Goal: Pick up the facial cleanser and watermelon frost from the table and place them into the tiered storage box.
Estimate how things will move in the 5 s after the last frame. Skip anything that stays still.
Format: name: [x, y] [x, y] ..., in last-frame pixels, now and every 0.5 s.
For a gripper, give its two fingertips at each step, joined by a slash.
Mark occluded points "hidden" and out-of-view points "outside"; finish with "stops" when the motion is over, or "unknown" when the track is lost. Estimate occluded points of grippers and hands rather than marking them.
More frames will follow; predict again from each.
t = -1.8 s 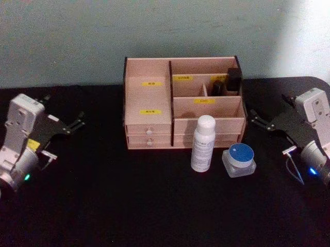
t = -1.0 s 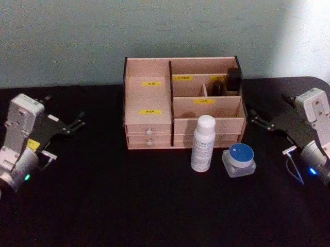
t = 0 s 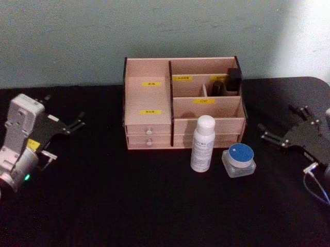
white facial cleanser bottle: [203, 144] [203, 144] [203, 144] [203, 144] [203, 144] [203, 144] [203, 144] [203, 143] [201, 140] [199, 130] [199, 90]
robot's right gripper: [261, 126]/[290, 106] [229, 145]/[253, 120] [209, 151]/[230, 127] [201, 152]/[221, 130] [195, 151]/[214, 130] [193, 151]/[213, 130] [194, 151]/[212, 130] [197, 146]/[208, 134] [197, 146]/[208, 133] [193, 131]/[204, 118] [191, 88]/[204, 77]

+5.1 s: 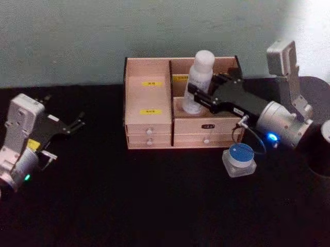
white facial cleanser bottle: [199, 82] [201, 70] [200, 63] [196, 67] [193, 75] [193, 78] stops
robot's right gripper: [192, 83]/[206, 72] [199, 65]/[214, 55] [192, 63]/[207, 54] [188, 69]/[202, 60] [187, 78]/[200, 69] [186, 81]/[200, 73] [185, 82]/[202, 71] [182, 84]/[205, 70] [190, 75]/[214, 59] [210, 99]/[234, 80] [230, 133]/[253, 113]

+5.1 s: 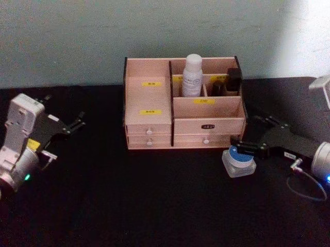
clear cream jar with blue lid: [239, 161] [239, 161] [239, 161] [239, 161] [239, 161] [239, 161] [239, 161] [239, 161] [234, 160] [218, 154] [197, 140]
robot's right gripper: [233, 138]/[256, 119] [236, 154]/[259, 136] [235, 160]/[257, 141] [232, 162]/[253, 144] [230, 163]/[251, 145] [230, 163]/[251, 145] [230, 162]/[251, 145] [232, 159]/[248, 147] [232, 160]/[247, 147] [221, 160]/[234, 145] [192, 139]/[204, 122]

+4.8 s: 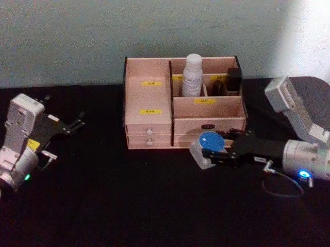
clear cream jar with blue lid: [208, 150] [182, 125] [162, 109] [151, 97] [148, 95] [150, 96] [151, 97] [152, 99] stops
robot's right gripper: [204, 149]/[216, 133] [179, 125]/[190, 107] [158, 108]/[170, 92] [147, 97]/[159, 81] [145, 93]/[157, 79] [145, 96]/[158, 82] [146, 97]/[158, 84] [146, 97]/[158, 84] [145, 100]/[161, 82] [144, 100]/[161, 82] [148, 89]/[166, 69]

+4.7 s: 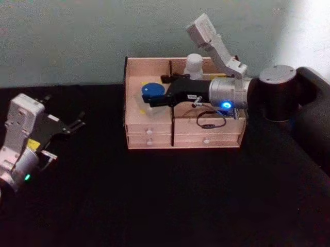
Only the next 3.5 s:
robot's right gripper: [145, 96]/[162, 77] [154, 93]/[172, 71] [202, 119]/[221, 98] [260, 106]/[289, 91] [278, 119]/[310, 106] [275, 128]/[306, 116] stops

